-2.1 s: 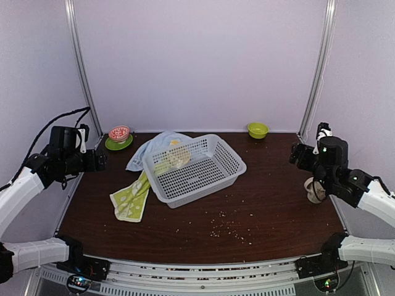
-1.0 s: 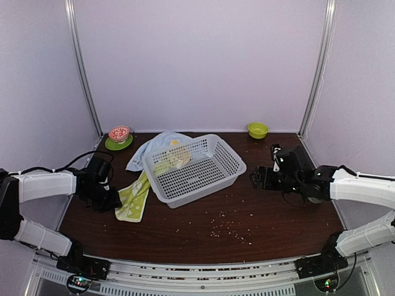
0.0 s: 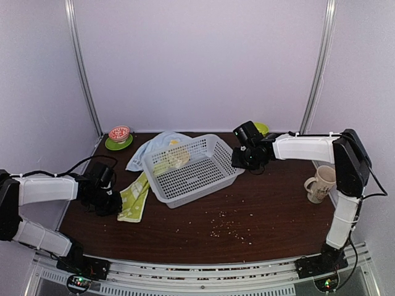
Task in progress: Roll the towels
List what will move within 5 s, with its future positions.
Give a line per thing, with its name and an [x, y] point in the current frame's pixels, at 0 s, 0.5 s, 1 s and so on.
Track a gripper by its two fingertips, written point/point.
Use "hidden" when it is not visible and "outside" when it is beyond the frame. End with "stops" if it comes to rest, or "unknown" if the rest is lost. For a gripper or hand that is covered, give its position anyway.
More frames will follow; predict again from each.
green patterned towel: [149, 182] [149, 177] [150, 175] [150, 175] [150, 175] [150, 174] [149, 173] [150, 189] [153, 216] stops
white plastic basket: [193, 170] [215, 156] [235, 151] [249, 152] [260, 151] [264, 150] stops
robot's left gripper: [120, 210]/[120, 210] [119, 208]/[119, 208] [119, 209]/[119, 208] [119, 208]/[119, 208] [119, 207]/[120, 207] [117, 202]/[118, 202] [127, 150]/[127, 150] [141, 167]/[141, 167] [120, 186]/[139, 182] [105, 217]/[123, 214] [119, 216]/[128, 214]
robot's right gripper: [233, 162]/[243, 163] [244, 160]/[246, 160] [275, 162]/[277, 163] [290, 163]/[292, 163] [298, 159]/[305, 162] [288, 136]/[308, 143] [247, 158]/[266, 158] [246, 159]/[264, 159] [238, 179]/[257, 178] [214, 195]/[233, 190] [170, 229]/[187, 219]

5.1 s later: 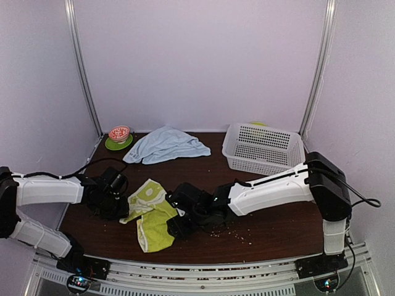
green patterned towel: [154, 215] [172, 211] [189, 208] [195, 206] [158, 209] [157, 209] [158, 209] [158, 209] [166, 193] [166, 176] [162, 177]
robot's left gripper: [121, 215]/[128, 214] [132, 210]/[132, 210] [156, 196]/[156, 196] [145, 190]/[145, 190] [137, 197]/[139, 197] [114, 224]/[127, 219] [118, 222]/[129, 218] [123, 220]/[124, 220] [144, 156]/[144, 156] [159, 119]/[159, 119] [152, 109]/[152, 109]
robot's right gripper: [169, 231]/[185, 223] [201, 206]/[201, 206] [236, 183]/[236, 183] [203, 171]/[203, 171] [207, 198]/[221, 191] [212, 203]/[224, 198] [216, 201]/[229, 196] [219, 198]/[232, 193] [237, 182]/[251, 178] [261, 162]/[275, 160] [207, 204]/[219, 197]

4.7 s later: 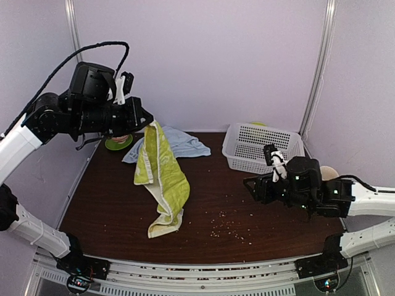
green patterned towel: [163, 179] [160, 175] [157, 173] [155, 173] [152, 180] [150, 184] [146, 187] [145, 188] [150, 194] [185, 199] [207, 208]
robot's left gripper: [151, 118]/[151, 118] [150, 109]/[150, 109] [142, 106]/[142, 106] [140, 108]/[140, 108] [128, 120]/[128, 120] [116, 131]/[116, 131] [113, 137]/[113, 137] [113, 139]/[113, 139] [108, 142]/[108, 142] [124, 172]/[124, 172] [134, 196]/[134, 196]
robot's right gripper: [244, 182]/[256, 178] [178, 215]/[190, 207] [148, 208]/[168, 200] [150, 205]/[171, 198] [143, 235]/[154, 226] [139, 242]/[147, 234] [145, 242]/[153, 233] [147, 239]/[153, 233] [178, 225]/[178, 225] [235, 164]/[235, 164] [264, 191]/[264, 191]

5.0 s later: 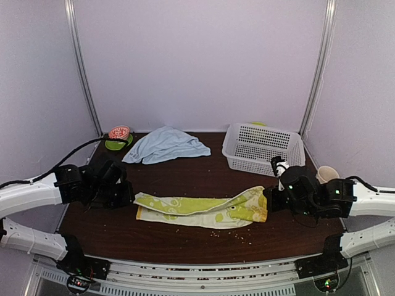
green patterned towel: [207, 210] [208, 210] [209, 210] [209, 210] [210, 209] [201, 187] [202, 198] [206, 217] [206, 210] [206, 208] [206, 212]
robot's left gripper: [133, 197]/[133, 197] [144, 198]/[145, 198] [152, 199]/[162, 198] [148, 204]/[160, 203] [147, 208]/[147, 208] [122, 156]/[122, 156] [101, 171]/[101, 171] [131, 188]/[131, 188] [134, 189]/[134, 189] [137, 186]/[137, 186] [139, 192]/[139, 192]
robot's right gripper: [264, 192]/[264, 192] [261, 191]/[261, 191] [262, 190]/[262, 190] [262, 190]/[262, 190] [262, 190]/[262, 190] [279, 157]/[279, 157] [301, 161]/[301, 161] [271, 188]/[271, 188] [269, 183]/[269, 183] [268, 183]/[268, 183] [271, 189]/[271, 189]

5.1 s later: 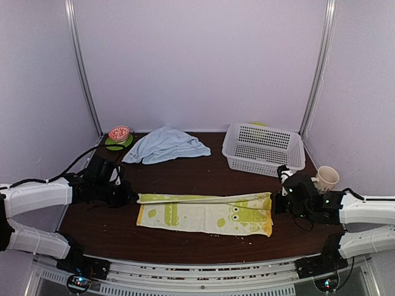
green patterned towel: [206, 213] [206, 215] [204, 216] [204, 216] [204, 216] [204, 216] [203, 215] [191, 214] stops
robot's left gripper: [138, 197]/[138, 197] [137, 200]/[137, 200] [137, 207]/[137, 207] [138, 212]/[138, 212] [130, 215]/[139, 212] [138, 195]/[147, 194] [152, 217]/[152, 217] [147, 225]/[147, 225] [136, 211]/[136, 211] [137, 217]/[137, 217] [137, 220]/[137, 220]
robot's right gripper: [272, 196]/[272, 196] [271, 202]/[271, 202] [268, 211]/[268, 211] [264, 219]/[271, 218] [265, 212]/[277, 213] [259, 218]/[269, 218] [254, 217]/[263, 217] [232, 204]/[241, 202] [249, 200]/[259, 199] [246, 206]/[253, 208] [252, 210]/[252, 210]

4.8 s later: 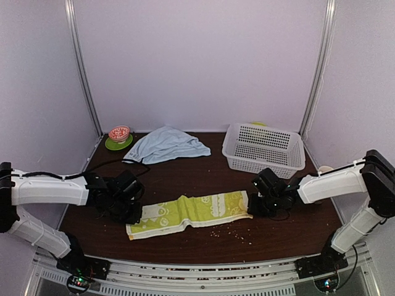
green patterned towel: [188, 213] [196, 216] [200, 216] [200, 216] [200, 216] [200, 217] [200, 218] [201, 222] [203, 224] stops
robot's left gripper: [137, 219]/[137, 219] [137, 225]/[137, 225] [131, 222]/[139, 222] [128, 228]/[137, 228] [134, 228]/[135, 228] [132, 224]/[132, 224] [132, 225]/[132, 225] [133, 236]/[133, 236] [138, 243]/[141, 243] [134, 221]/[148, 222] [157, 230]/[161, 231]
robot's right gripper: [250, 210]/[250, 210] [262, 213]/[262, 213] [267, 213]/[267, 213] [267, 213]/[267, 213] [267, 213]/[267, 213] [267, 210]/[267, 210] [268, 209]/[268, 209] [271, 215]/[271, 215] [269, 221]/[276, 221] [265, 203]/[275, 203] [256, 207]/[263, 208]

